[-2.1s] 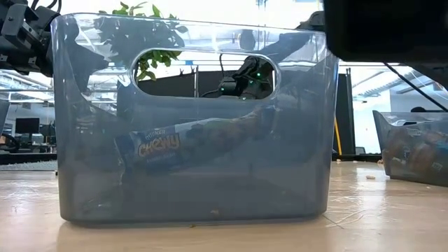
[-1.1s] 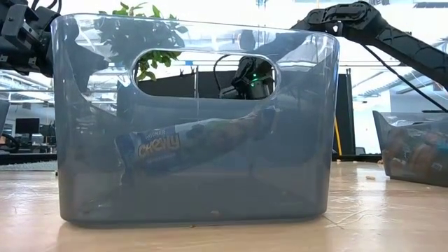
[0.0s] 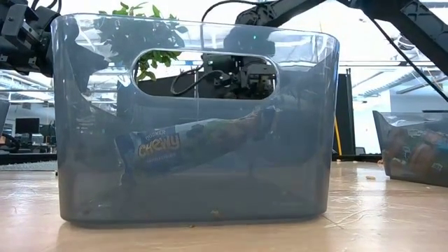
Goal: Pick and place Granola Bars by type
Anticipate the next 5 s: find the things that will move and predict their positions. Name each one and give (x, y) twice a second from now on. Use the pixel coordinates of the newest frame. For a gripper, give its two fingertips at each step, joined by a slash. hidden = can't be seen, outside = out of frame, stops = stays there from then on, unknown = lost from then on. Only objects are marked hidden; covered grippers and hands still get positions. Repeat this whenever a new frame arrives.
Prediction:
translucent gray plastic bin: (194, 120) (194, 120) (194, 120) (194, 120) (194, 120) (194, 120) (194, 120) (218, 122) stops
Quaker Chewy granola bar: (196, 143) (196, 143) (196, 143) (196, 143) (196, 143) (196, 143) (196, 143) (217, 160) (219, 160) (221, 159) (223, 159)
granola bar with light blue wrapper: hidden hidden hidden hidden hidden hidden (232, 25) (231, 130) (217, 133) (202, 136) (188, 139)
robot's right gripper: (266, 133)/(266, 133) (252, 127)/(251, 127) (244, 135)/(240, 132) (242, 149)/(237, 145) (240, 153)/(238, 151) (235, 124)/(235, 124) (228, 41)/(228, 41) (229, 147)/(229, 147) (211, 39)/(208, 43) (224, 18)/(216, 34) (283, 16)/(274, 28)

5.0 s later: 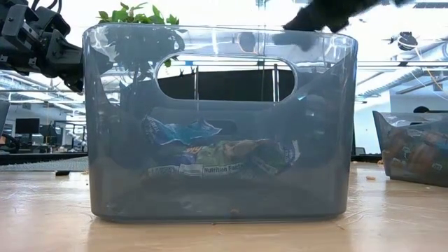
robot's left gripper: (119, 60)/(117, 56) (119, 60)/(117, 56) (119, 60)/(117, 56) (119, 60)/(117, 56) (119, 59)/(117, 56) (120, 60)/(118, 57) (135, 46)/(134, 42) (214, 91)/(215, 90) (217, 130)/(219, 131) (203, 148)/(209, 148) (202, 144)/(209, 148)
robot's right gripper: (283, 16)/(274, 28) (329, 39)/(324, 47) (338, 56)/(333, 61) (338, 65)/(334, 69) (338, 78)/(335, 82) stops

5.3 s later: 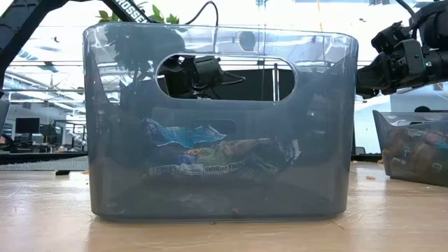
oatmeal raisin granola bar: hidden hidden hidden hidden (204, 63) (223, 13) (210, 40) (212, 58) (221, 94) (220, 149) (228, 160)
robot's left gripper: (198, 141)/(204, 147) (185, 150)/(193, 154) (188, 158)/(194, 159) (200, 144)/(201, 144) (219, 86)/(219, 85) (203, 32)/(203, 31) (168, 45)/(164, 43) (186, 91)/(184, 90) (200, 86)/(198, 85) (215, 83)/(204, 77) (202, 18)/(193, 10)

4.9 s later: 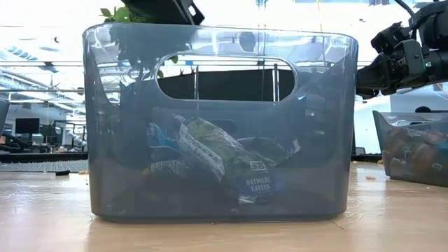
robot's left gripper: (211, 39)/(204, 32) (160, 22)/(155, 15) (131, 33)/(126, 27) (124, 47)/(120, 42) (125, 55)/(122, 51) (128, 69)/(125, 65) (128, 73)/(126, 69) stops
robot's right gripper: (338, 78)/(334, 82) (338, 78)/(334, 82) (338, 78)/(334, 82) (338, 78)/(334, 82) (338, 78)/(334, 82) (338, 78)/(334, 82) (338, 78)/(334, 82) (337, 73)/(333, 74) (337, 71)/(333, 76) (340, 61)/(335, 67) (354, 40)/(346, 48)

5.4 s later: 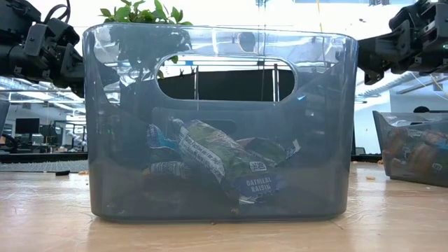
robot's right gripper: (352, 43)/(345, 51) (352, 47)/(345, 56) (348, 56)/(343, 64) stops

